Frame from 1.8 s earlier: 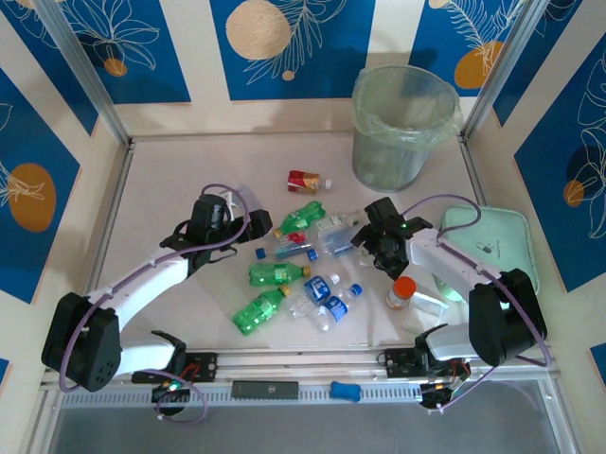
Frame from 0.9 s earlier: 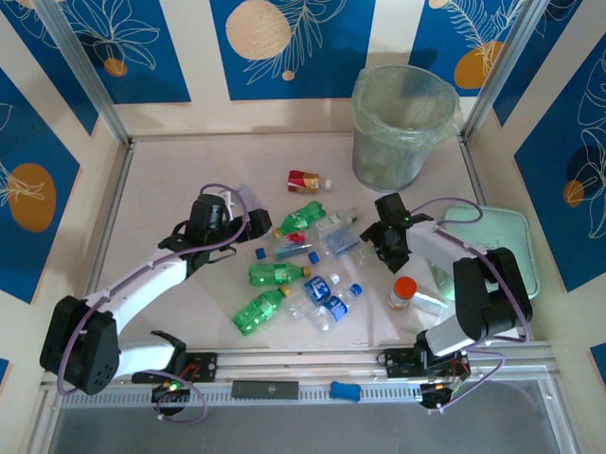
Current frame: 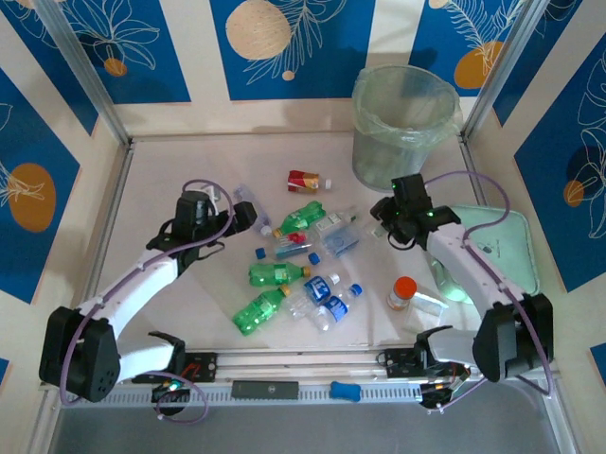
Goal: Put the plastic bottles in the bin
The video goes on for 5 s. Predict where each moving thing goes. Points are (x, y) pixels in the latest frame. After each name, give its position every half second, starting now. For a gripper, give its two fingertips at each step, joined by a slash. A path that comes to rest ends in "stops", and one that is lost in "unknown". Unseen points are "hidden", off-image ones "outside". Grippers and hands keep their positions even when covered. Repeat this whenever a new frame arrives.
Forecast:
clear bottle with white label: (394, 219) (408, 138) (424, 74) (402, 87) hidden hidden hidden hidden hidden hidden hidden
robot's left gripper: (224, 221)/(251, 210) (217, 224)/(241, 210) (216, 233)/(238, 217) (210, 235)/(233, 220) (210, 238)/(233, 223) (217, 231)/(240, 216) (222, 224)/(247, 214) (240, 221)/(270, 215) (243, 223)/(271, 216) (247, 223)/(268, 218) (244, 220)/(259, 217)
robot's right gripper: (381, 213)/(395, 227) (392, 126)/(406, 137) (417, 63)/(431, 74) (392, 84)/(405, 94) (392, 73)/(413, 89) (382, 71)/(411, 83) (335, 166)/(365, 171) (321, 198)/(349, 208) (320, 201)/(348, 212) stops

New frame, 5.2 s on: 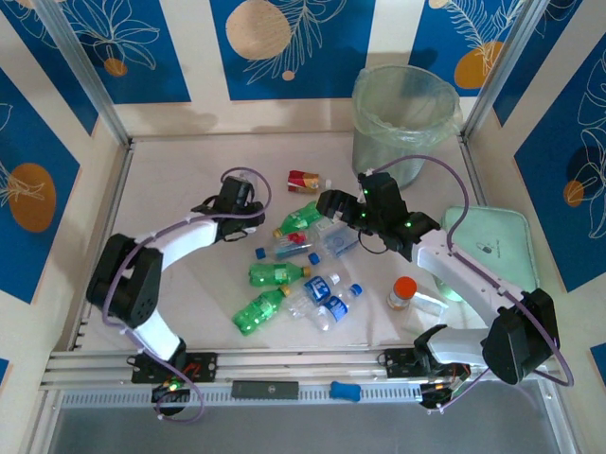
clear unlabelled bottle: (250, 201) (263, 193) (279, 198) (294, 202) (310, 207) (346, 206) (389, 165) (407, 97) (407, 70) (390, 93) (383, 116)
robot's left gripper: (242, 215)/(257, 212) (258, 212)/(271, 211) (286, 222)/(297, 224) (295, 227)/(305, 230) (289, 225)/(312, 230) (248, 221)/(279, 218) (229, 234)/(258, 223) (237, 236)/(265, 227) (232, 237)/(261, 229) (226, 240)/(255, 232) (226, 240)/(255, 233)
robot's right gripper: (323, 203)/(351, 213) (311, 196)/(336, 207) (296, 196)/(317, 204) (296, 196)/(309, 201) (304, 194)/(315, 199) (344, 189)/(355, 195) (385, 150)/(397, 156) (406, 73)/(419, 80) (406, 51)/(420, 59) (387, 77)/(403, 85) (388, 73)/(414, 84)

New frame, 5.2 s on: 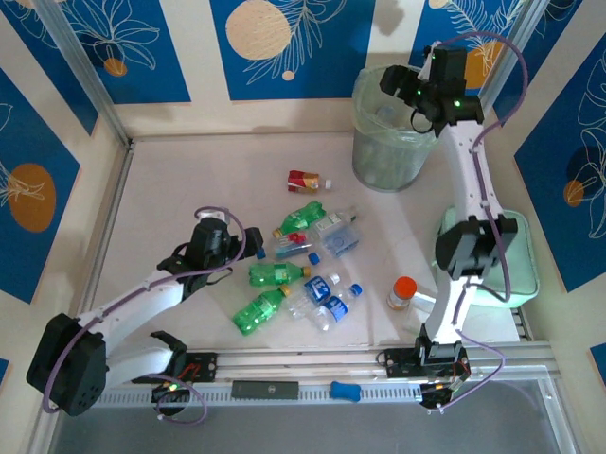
blue-label bottle with blue cap: (335, 308) (335, 308) (335, 308) (335, 308) (336, 309) (336, 310) (337, 311) (330, 295) (334, 235) (349, 146) (389, 105)
robot's right gripper: (388, 80)/(415, 91) (347, 169)/(373, 178) (323, 252)/(347, 265) (331, 287)/(353, 302) (337, 297)/(357, 313) (333, 294)/(352, 310) (335, 296)/(351, 309) (330, 285)/(345, 294) (329, 220)/(344, 227) (347, 132)/(361, 139) (401, 64)/(415, 73)

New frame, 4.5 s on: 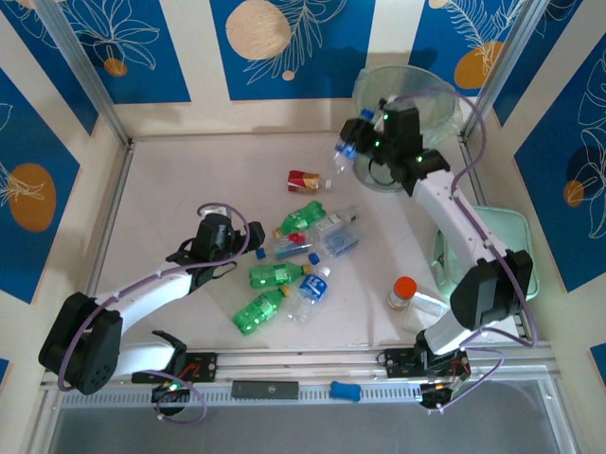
blue-label bottle with blue cap: (349, 146) (389, 105) (399, 104) (395, 122) (396, 128) stops
blue-label bottle with white cap: (309, 294) (309, 294) (309, 294) (309, 294) (309, 294) (309, 294) (309, 294) (309, 294) (309, 295) (310, 294) (313, 268)
green bottle with yellow cap: (259, 310) (259, 310) (259, 310) (259, 310) (259, 310) (259, 310) (259, 310) (265, 320) (271, 329) stops
robot's left gripper: (228, 238)/(257, 229) (228, 239)/(256, 231) (228, 239)/(257, 231) (227, 240)/(256, 231) (232, 239)/(260, 232) (260, 257)/(286, 257) (280, 288)/(305, 302) (287, 299)/(309, 316) (288, 295)/(307, 311) (290, 294)/(308, 309) (297, 291)/(311, 303)
robot's right gripper: (348, 130)/(362, 137) (402, 64)/(415, 73) (398, 92)/(412, 101) (395, 86)/(415, 100) (381, 86)/(406, 99) (342, 160)/(370, 170) (344, 190)/(371, 204) (345, 183)/(371, 199) stops

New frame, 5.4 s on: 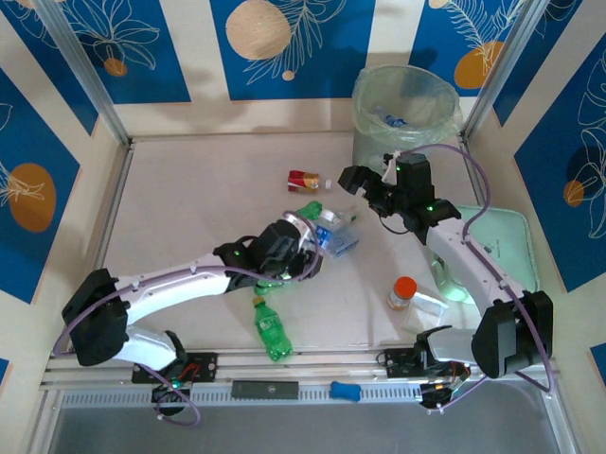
blue-label bottle with white cap: (315, 242) (311, 221) (307, 208) (308, 207) (327, 188) (367, 142) (408, 96) (405, 92) (391, 116) stops
robot's left gripper: (302, 252)/(318, 259) (299, 219)/(314, 222) (299, 219)/(314, 222) (297, 220)/(315, 223) (264, 221)/(293, 221) (233, 227)/(264, 221) (238, 235)/(268, 228) (237, 234)/(267, 227) (237, 235)/(266, 227) (238, 241)/(268, 237) (241, 280)/(272, 279)
robot's right gripper: (341, 179)/(364, 195) (312, 185)/(331, 197) (296, 190)/(312, 199) (296, 192)/(308, 198) (317, 185)/(331, 193) (372, 133)/(385, 143) (417, 70)/(429, 83) (404, 67)/(416, 82) (398, 62)/(416, 81) (370, 88)/(394, 101) (338, 160)/(363, 169)

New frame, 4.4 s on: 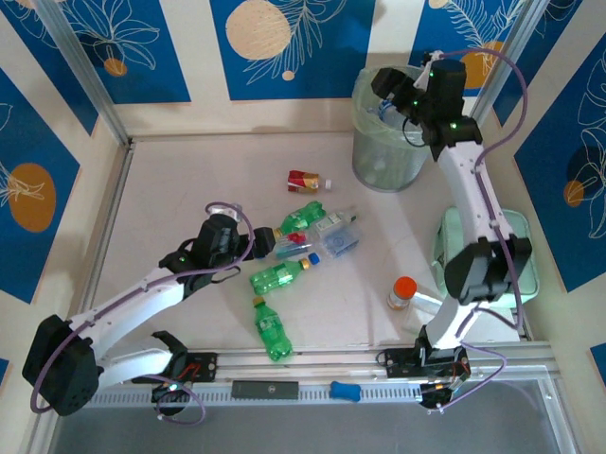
green bottle with yellow cap: (272, 330) (272, 330) (272, 330) (272, 332) (273, 332) (276, 328) (280, 289) (277, 242) (277, 219) stops
robot's left gripper: (238, 239)/(268, 234) (240, 269)/(271, 267) (239, 315)/(272, 311) (252, 321)/(284, 318) (261, 318)/(283, 317) (266, 313)/(283, 312) (272, 278)/(288, 276) (259, 227)/(272, 220) (261, 209)/(273, 202) (265, 210)/(276, 203) (257, 212)/(276, 199)
robot's right gripper: (379, 79)/(402, 94) (337, 152)/(363, 160) (339, 178)/(363, 188) (344, 178)/(369, 189) (347, 180)/(372, 192) (347, 180)/(373, 192) (341, 182)/(366, 193) (309, 204)/(332, 205) (278, 238)/(301, 230) (271, 239)/(291, 230) (274, 237)/(289, 230)

